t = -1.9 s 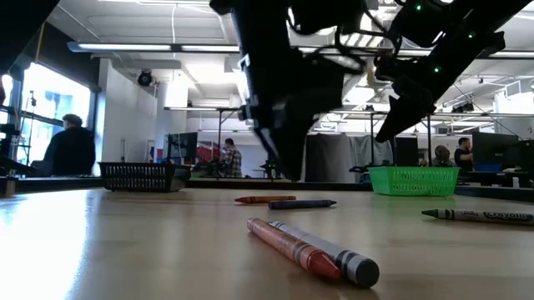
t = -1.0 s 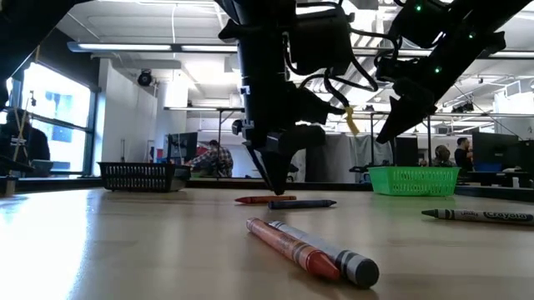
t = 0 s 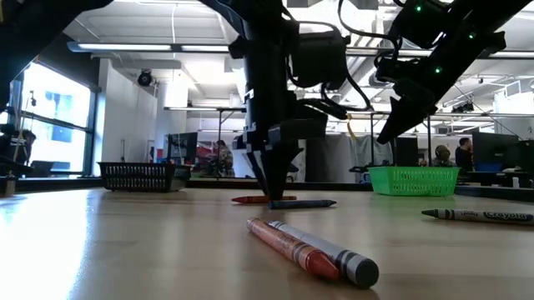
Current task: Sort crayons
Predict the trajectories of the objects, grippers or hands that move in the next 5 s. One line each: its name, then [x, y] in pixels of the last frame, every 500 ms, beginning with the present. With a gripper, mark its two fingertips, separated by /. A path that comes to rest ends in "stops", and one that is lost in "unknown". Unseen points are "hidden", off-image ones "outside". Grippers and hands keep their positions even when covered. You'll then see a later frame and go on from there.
red-orange crayon: [264, 199] [256, 187] [248, 176] [190, 124] [159, 121] hidden hidden hidden hidden hidden hidden
robot's left gripper: [262, 216]/[265, 218] [262, 216]/[262, 216] [247, 178]/[247, 178] [197, 126]/[197, 126] [164, 123]/[164, 123] [152, 150]/[152, 150] [146, 154]/[149, 156] [211, 149]/[216, 147] [288, 79]/[291, 72] [281, 48]/[285, 39] [275, 35]/[279, 24]
robot's right gripper: [379, 142]/[380, 142] [379, 142]/[380, 142] [379, 142]/[381, 143] [381, 144]/[382, 144] [385, 147]/[387, 147] [386, 147]/[388, 147] [386, 147]/[388, 147] [386, 147]/[387, 147] [414, 147]/[412, 150] [455, 152]/[452, 157] [487, 163]/[477, 167]

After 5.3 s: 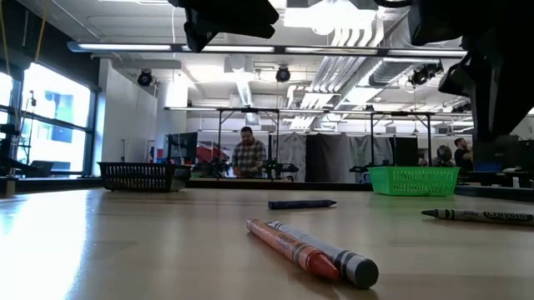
dark green crayon: [481, 217] [481, 217] [481, 217] [481, 217] [481, 217] [481, 217] [482, 216] [488, 210] [491, 182] [451, 141] [412, 108]
robot's left gripper: [274, 31]/[276, 21] [273, 28]/[274, 19] [274, 27]/[275, 18] [274, 27]/[276, 18] [273, 28]/[274, 20] [273, 28]/[274, 20] [273, 28]/[274, 19] [273, 28]/[274, 19] [273, 28]/[274, 20] [258, 50]/[259, 42] [270, 71]/[273, 68]
robot's right gripper: [497, 136]/[485, 142] [495, 153]/[485, 156] [486, 157]/[480, 159] [481, 178]/[476, 178] [452, 199]/[448, 197] [473, 208]/[468, 205] [487, 225]/[482, 222] [489, 218]/[489, 218] [499, 186]/[499, 185] [452, 147]/[452, 147] [402, 96]/[402, 96]

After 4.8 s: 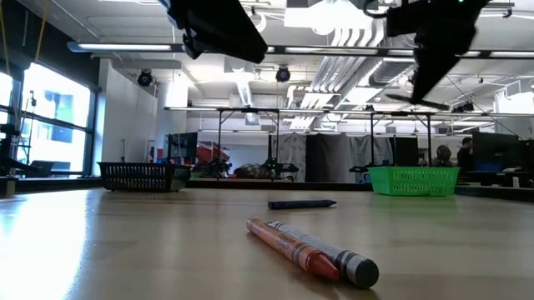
dark green crayon: [418, 103] [403, 116] [405, 151] hidden hidden hidden hidden hidden hidden hidden hidden
robot's left gripper: [264, 59]/[266, 53] [271, 75]/[273, 73] [272, 83]/[275, 81] [278, 77]/[280, 75] [278, 77]/[280, 75] [273, 83]/[276, 80] [283, 152]/[287, 151] [312, 186]/[317, 186] [304, 188]/[308, 189] [294, 194]/[299, 195] [280, 206]/[285, 207]
robot's right gripper: [416, 105]/[416, 105] [400, 116]/[400, 116] [403, 147]/[403, 147] [409, 158]/[411, 158] [406, 156]/[410, 157] [426, 150]/[428, 153] [426, 138]/[425, 142] [457, 133]/[453, 138] [463, 131]/[457, 135] [457, 130]/[452, 134] [456, 130]/[451, 134]

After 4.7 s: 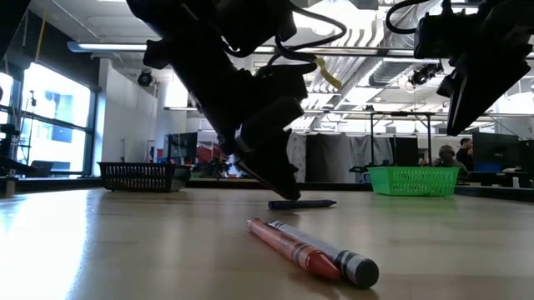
dark blue crayon: [301, 204] [299, 203] [297, 203] [308, 190] [266, 154] hidden hidden hidden hidden hidden hidden
robot's left gripper: [292, 196]/[297, 198] [278, 207]/[282, 208] [280, 208]/[280, 208] [293, 192]/[293, 193] [249, 150]/[249, 150] outside outside outside outside outside outside
robot's right gripper: [457, 130]/[452, 134] [456, 130]/[451, 134] [456, 130]/[451, 134] [456, 130]/[451, 134] [456, 130]/[451, 134] [456, 130]/[451, 134] [453, 128]/[448, 132] [442, 125]/[437, 129] [433, 119]/[427, 122] stops

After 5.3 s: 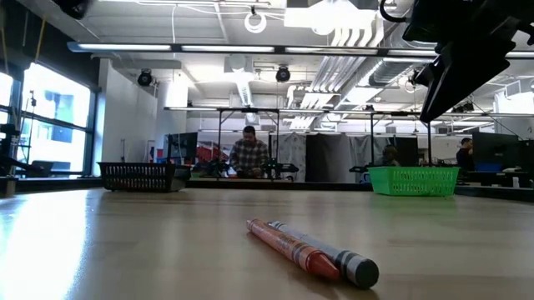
robot's left gripper: outside [6, 111]/outside [203, 114]/[204, 113] [227, 115]/[228, 115] [234, 114]/[235, 115] [213, 145]/[211, 144] [230, 139]/[228, 138] [243, 133]/[243, 131] [275, 118]/[278, 116] [275, 108]/[278, 104] [278, 104]/[280, 100]
robot's right gripper: [430, 117]/[424, 121] [430, 117]/[425, 121] [481, 135]/[479, 140] outside outside outside outside outside outside outside outside

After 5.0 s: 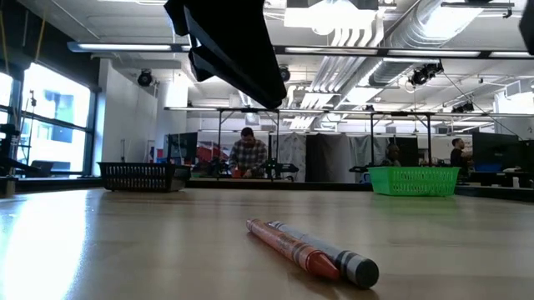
orange crayon: [292, 248] [292, 248] [292, 248] [292, 248] [292, 248] [292, 248] [292, 248] [292, 248] [291, 249] [258, 241] [172, 236]
gray crayon: [324, 253] [324, 253] [324, 253] [324, 253] [324, 253] [324, 253] [324, 253] [324, 253] [327, 252] [352, 248] [368, 245]
robot's left gripper: [278, 104]/[280, 100] [288, 108]/[290, 105] [296, 114]/[298, 114] [274, 125]/[276, 124] [223, 121]/[223, 121] [198, 71]/[197, 68] outside outside outside outside outside
robot's right gripper: outside outside outside [521, 174]/[511, 175] [427, 98]/[420, 110] [365, 78]/[362, 95] [307, 93]/[310, 103] [294, 185]/[304, 192] [273, 222]/[288, 227] [292, 241]/[306, 243] [323, 259]/[335, 257]

